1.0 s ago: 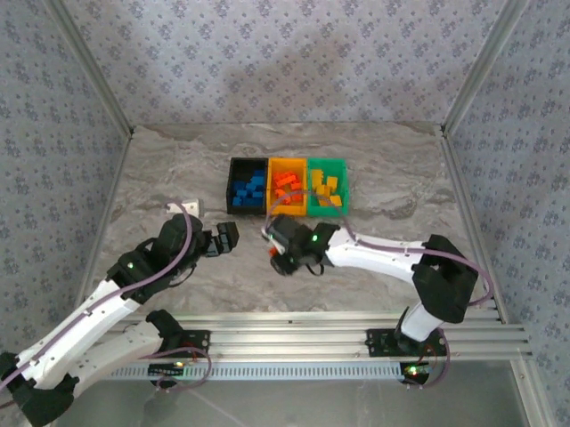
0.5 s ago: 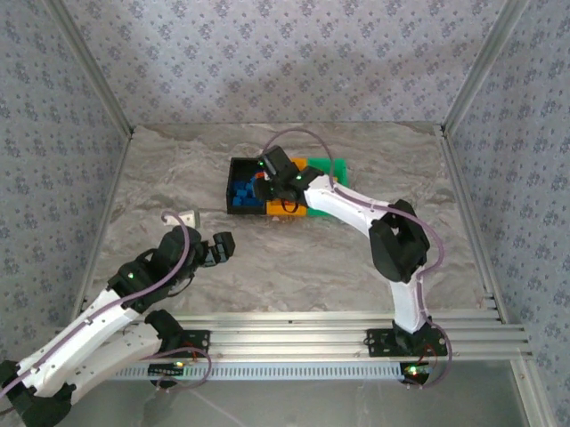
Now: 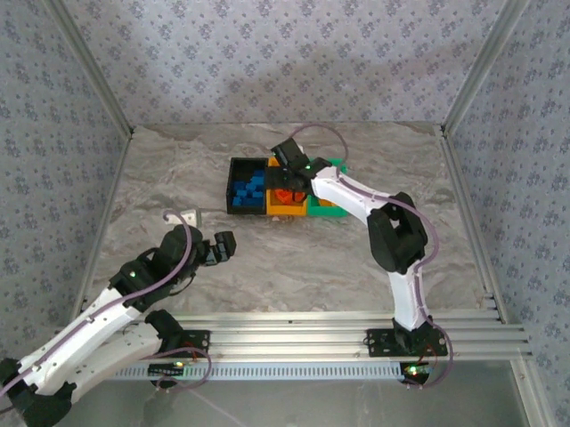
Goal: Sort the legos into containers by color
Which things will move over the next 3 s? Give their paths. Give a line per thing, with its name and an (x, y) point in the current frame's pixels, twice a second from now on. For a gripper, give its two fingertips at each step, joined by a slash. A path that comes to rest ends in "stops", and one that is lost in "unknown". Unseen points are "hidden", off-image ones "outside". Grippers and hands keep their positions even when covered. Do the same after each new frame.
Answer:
robot's left gripper: (197, 242)/(229, 236) (194, 211)/(228, 206) (152, 201)/(184, 196) (156, 211)/(186, 206) (158, 206)/(188, 201) stops
robot's right gripper: (272, 179)/(296, 180) (315, 178)/(347, 183) (354, 191)/(385, 203) (370, 196)/(401, 207) (403, 197)/(437, 206) (384, 208)/(414, 211) (383, 204)/(413, 207)

